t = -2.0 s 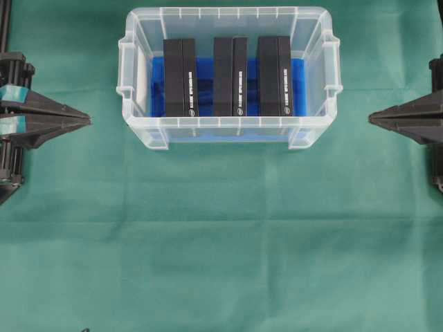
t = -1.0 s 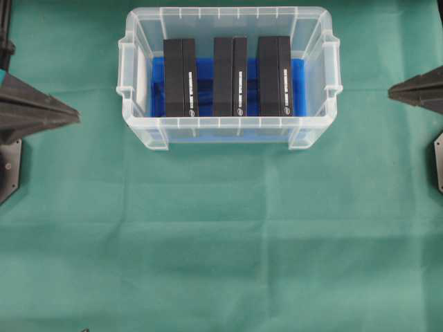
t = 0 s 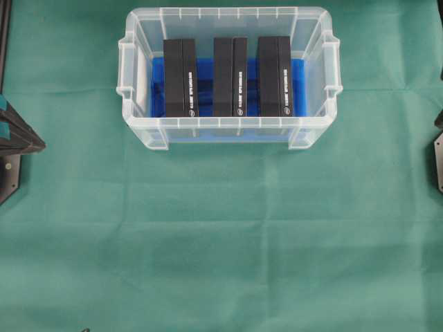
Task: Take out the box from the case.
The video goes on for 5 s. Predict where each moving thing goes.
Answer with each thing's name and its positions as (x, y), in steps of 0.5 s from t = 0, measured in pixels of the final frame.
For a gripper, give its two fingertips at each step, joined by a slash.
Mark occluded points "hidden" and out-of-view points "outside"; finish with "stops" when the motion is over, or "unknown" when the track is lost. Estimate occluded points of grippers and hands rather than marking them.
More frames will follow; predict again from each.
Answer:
robot's left gripper: (39, 144)/(39, 145) (41, 146)/(41, 146) (41, 129)/(42, 129) (37, 78)/(38, 78) (35, 64)/(36, 64) (14, 66)/(59, 69) (3, 70)/(54, 74) (3, 71)/(54, 74) (0, 71)/(52, 75) outside/(50, 75) outside/(49, 72)
robot's right gripper: (442, 124)/outside (442, 126)/outside (441, 121)/outside (435, 73)/(437, 73) (427, 50)/(429, 50) (420, 49)/(437, 48) (402, 51)/outside (402, 51)/outside (390, 48)/outside (331, 47)/(385, 47) (264, 51)/(317, 49)

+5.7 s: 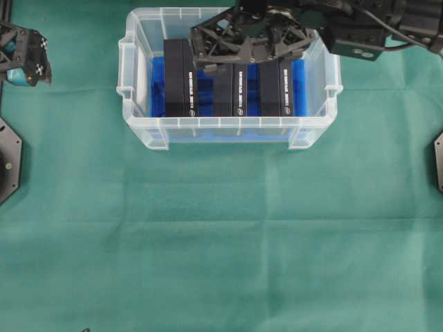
robot's right gripper: (210, 57)/(263, 55) (201, 58)/(254, 55) (201, 58)/(254, 56) (201, 58)/(254, 56) (201, 56)/(254, 54) (201, 61)/(253, 58) (203, 68)/(253, 66) (203, 75)/(251, 72) (203, 79)/(250, 76) (204, 78)/(251, 76) (214, 78)/(249, 78)

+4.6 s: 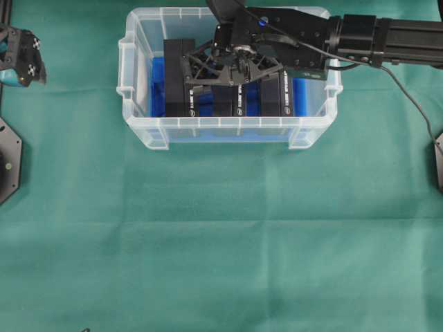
black camera box: (229, 81) (231, 81) (231, 80) (232, 76) (238, 67) (240, 58) (241, 49) (242, 44) stops
robot's right gripper: (204, 78)/(251, 76) (216, 78)/(250, 78) (215, 76)/(250, 77) (211, 68)/(248, 69) (215, 49)/(255, 52) (217, 33)/(260, 37) (220, 20)/(266, 26) stops

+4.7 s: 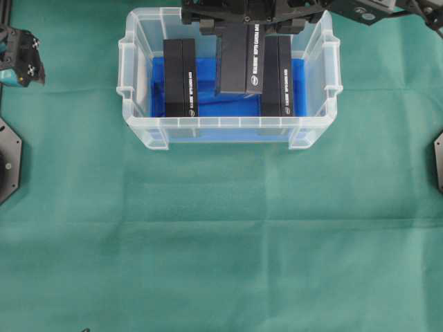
black camera box: (240, 43) (240, 43) (240, 43) (238, 62) (235, 111) (235, 176) (235, 200) (240, 209) (237, 219) (234, 224) (234, 222)
robot's right gripper: (218, 20)/(263, 25) (218, 20)/(263, 25) (218, 20)/(263, 25) (215, 39)/(261, 42) (208, 95)/(255, 96) (209, 161)/(257, 163) (210, 183)/(259, 186) (215, 194)/(260, 195) (216, 210)/(255, 209) (217, 217)/(253, 216) (216, 217)/(253, 216)

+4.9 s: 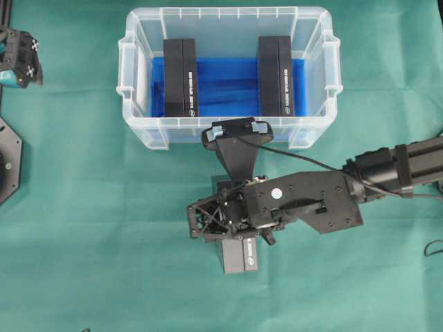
robot's left gripper: outside/(41, 74) outside/(39, 74) outside/(39, 74) outside/(39, 74) outside/(39, 74) outside/(39, 74) outside/(39, 73) outside/(44, 74) outside/(46, 74) outside/(46, 74) (8, 68)/(61, 69)
robot's right gripper: (217, 217)/(253, 216) (210, 217)/(259, 216) (210, 217)/(260, 215) (202, 200)/(259, 200) (199, 195)/(259, 194) (268, 199)/(329, 196) (364, 183)/(421, 180) (370, 144)/(426, 139) (372, 60)/(425, 58) (371, 48)/(424, 48) (371, 48)/(424, 48)

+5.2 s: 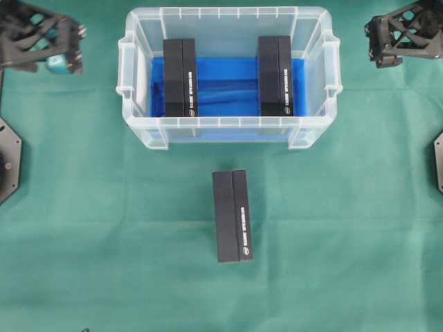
robot's left gripper: (29, 61)/(83, 63) (102, 53)/(157, 58) (151, 46)/(207, 52) (147, 47)/(203, 52) (145, 48)/(201, 53) (143, 56)/(196, 60) (147, 64)/(197, 66) (153, 72)/(200, 74) (155, 80)/(200, 80) (162, 82)/(191, 83) (162, 83)/(191, 83)
robot's right gripper: (371, 48)/(424, 48) (372, 48)/(425, 48) (372, 49)/(424, 48) (369, 48)/(422, 46) (370, 49)/(422, 47) (370, 49)/(422, 48) (369, 51)/(421, 49) (367, 51)/(419, 49) (365, 51)/(416, 49) (364, 53)/(415, 51) (363, 55)/(414, 52)

